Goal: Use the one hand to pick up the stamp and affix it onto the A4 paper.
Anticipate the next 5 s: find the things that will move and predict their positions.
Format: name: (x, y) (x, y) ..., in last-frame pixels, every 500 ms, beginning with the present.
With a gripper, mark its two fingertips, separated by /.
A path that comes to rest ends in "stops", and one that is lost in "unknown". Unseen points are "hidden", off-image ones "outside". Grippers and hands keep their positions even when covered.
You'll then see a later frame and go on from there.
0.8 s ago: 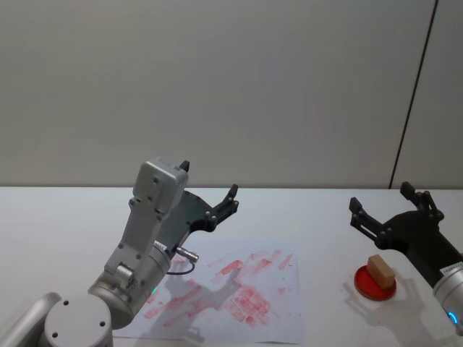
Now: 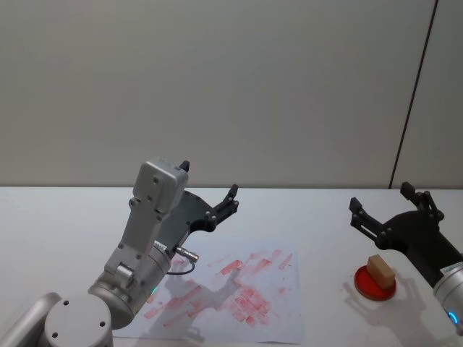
wooden block stamp: (381, 272) (381, 272) (381, 272) (381, 272) (381, 272) (381, 272) (373, 264) (363, 254) (342, 253) (314, 258) (286, 263)
robot's right gripper: (355, 202)/(402, 186) (355, 216)/(400, 199) (358, 238)/(400, 221) (362, 259)/(403, 243) (362, 265)/(401, 251) (361, 268)/(390, 258) (369, 267)/(379, 263) (363, 253)/(372, 250) (322, 241)/(331, 236) (289, 248)/(297, 242) (272, 259)/(280, 252)

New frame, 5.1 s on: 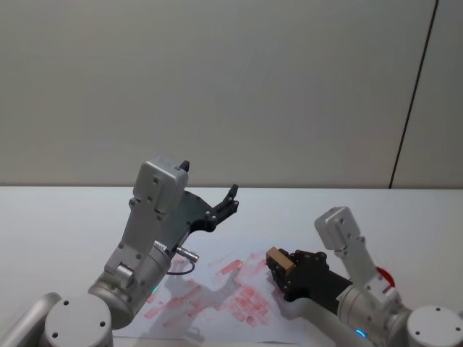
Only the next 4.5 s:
wooden block stamp: (280, 264) (276, 270) (275, 273) (275, 274) (288, 245) (324, 228) (352, 240) (372, 255) (377, 265) (376, 271)
robot's right gripper: (270, 261)/(278, 254) (267, 268)/(274, 262) (266, 272)/(273, 265) (266, 274)/(273, 268) (276, 242)/(284, 236) (315, 221)/(323, 216) (348, 237)/(357, 232) (364, 252)/(373, 247) (367, 262)/(376, 258) (357, 270)/(379, 257)

